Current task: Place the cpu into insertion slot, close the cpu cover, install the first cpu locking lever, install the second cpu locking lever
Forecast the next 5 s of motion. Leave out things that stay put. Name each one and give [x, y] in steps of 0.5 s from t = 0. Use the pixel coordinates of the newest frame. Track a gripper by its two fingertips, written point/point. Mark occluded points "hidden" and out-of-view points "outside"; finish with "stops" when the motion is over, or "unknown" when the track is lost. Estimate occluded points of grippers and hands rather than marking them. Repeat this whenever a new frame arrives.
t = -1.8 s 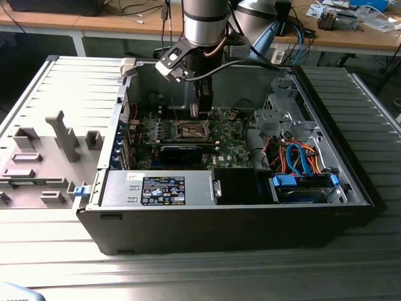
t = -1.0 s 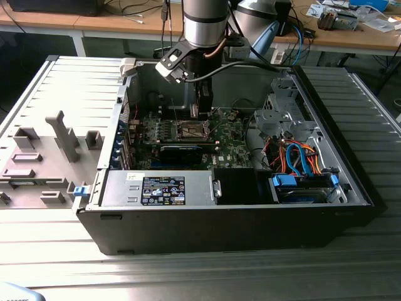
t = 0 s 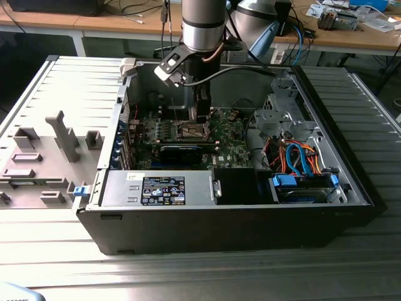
silver CPU chip: [199, 114] [199, 115] [199, 115] [198, 116] [197, 117] [197, 118] [196, 119] [196, 120] stops
gripper: [201, 123]/[199, 111] [200, 124]/[199, 112] [200, 125]/[198, 113] [200, 125]/[198, 113] [199, 125]/[198, 114] [199, 127]/[197, 115] [198, 128]/[196, 116] [198, 129]/[196, 117] [197, 130]/[196, 118] stops

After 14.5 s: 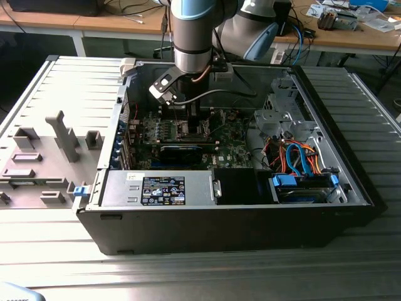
gripper: [193, 134]/[192, 122] [193, 132]/[192, 126] [192, 130]/[192, 130] [193, 130]/[193, 130] [193, 128]/[193, 128] [193, 123]/[193, 123] [194, 117]/[193, 117] [194, 113]/[194, 113] [194, 110]/[194, 110] [194, 108]/[194, 108] [194, 106]/[194, 106]

